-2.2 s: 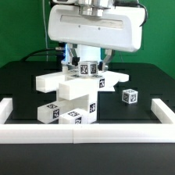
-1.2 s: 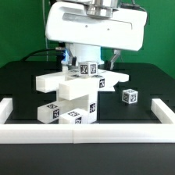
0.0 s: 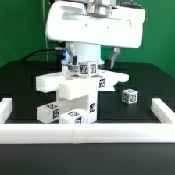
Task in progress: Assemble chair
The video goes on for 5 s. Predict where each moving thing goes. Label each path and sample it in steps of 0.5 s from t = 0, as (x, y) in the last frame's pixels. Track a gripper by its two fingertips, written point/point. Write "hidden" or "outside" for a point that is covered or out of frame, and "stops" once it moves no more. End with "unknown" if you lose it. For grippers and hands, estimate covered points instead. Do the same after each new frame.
gripper: (76, 64)/(105, 67) (76, 64)/(104, 66) (76, 65)/(99, 66) (81, 65)/(93, 66) (82, 65)/(93, 66) (79, 66)/(92, 67) (79, 65)/(92, 68) (70, 63)/(100, 68) (70, 63)/(98, 66) (72, 57)/(100, 56) (74, 58)/(101, 56)

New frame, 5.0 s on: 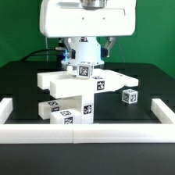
gripper: (74, 58)/(101, 56) (70, 57)/(95, 55) (71, 58)/(87, 55) (74, 64)/(88, 59) (79, 69)/(92, 63) (81, 67)/(88, 65) (79, 66)/(90, 65) (78, 65)/(91, 66) (78, 65)/(92, 67) (79, 65)/(92, 68) (76, 63)/(96, 69)

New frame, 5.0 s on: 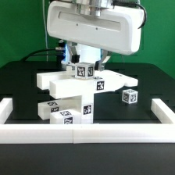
white cube nut with markers: (85, 71) (85, 71) (85, 71) (85, 71) (85, 71) (84, 71) (83, 71) (82, 71) (81, 71) (82, 72) (80, 72)
gripper: (76, 63)/(96, 69) (70, 62)/(100, 67) (68, 64)/(98, 67) (68, 65)/(95, 65) (70, 68)/(92, 65) (76, 67)/(86, 66) (75, 66)/(87, 67) (74, 66)/(88, 67) (75, 65)/(88, 68) (79, 65)/(89, 69) (70, 63)/(97, 70)

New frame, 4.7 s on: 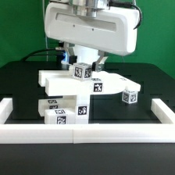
white cube nut with markers: (82, 72) (80, 72) (80, 72) (80, 72) (80, 72) (80, 72) (79, 72) stops
gripper: (77, 65)/(90, 69) (69, 63)/(99, 68) (66, 65)/(97, 69) (65, 64)/(93, 63) (65, 67)/(91, 67) (63, 69)/(90, 69) (71, 69)/(83, 69) (70, 69)/(83, 70) (70, 69)/(84, 70) (71, 68)/(84, 71) (74, 68)/(84, 71)

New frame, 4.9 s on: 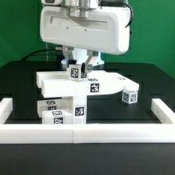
gripper: (73, 68)/(83, 71) (72, 68)/(86, 72) (66, 63)/(92, 65) (60, 61)/(91, 61) (62, 62)/(93, 62) (63, 65)/(91, 64) (62, 66)/(86, 65) (63, 70)/(88, 69) (70, 69)/(81, 69) (69, 69)/(82, 69) (69, 69)/(83, 70)

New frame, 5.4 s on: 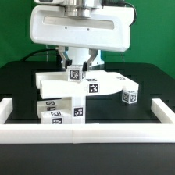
gripper: (70, 68)/(83, 70) (72, 68)/(83, 70) (75, 68)/(83, 70) (76, 68)/(85, 71) (71, 69)/(96, 72) (66, 69)/(97, 72) (64, 69)/(95, 71) (67, 70)/(88, 70) (71, 70)/(84, 71) stops

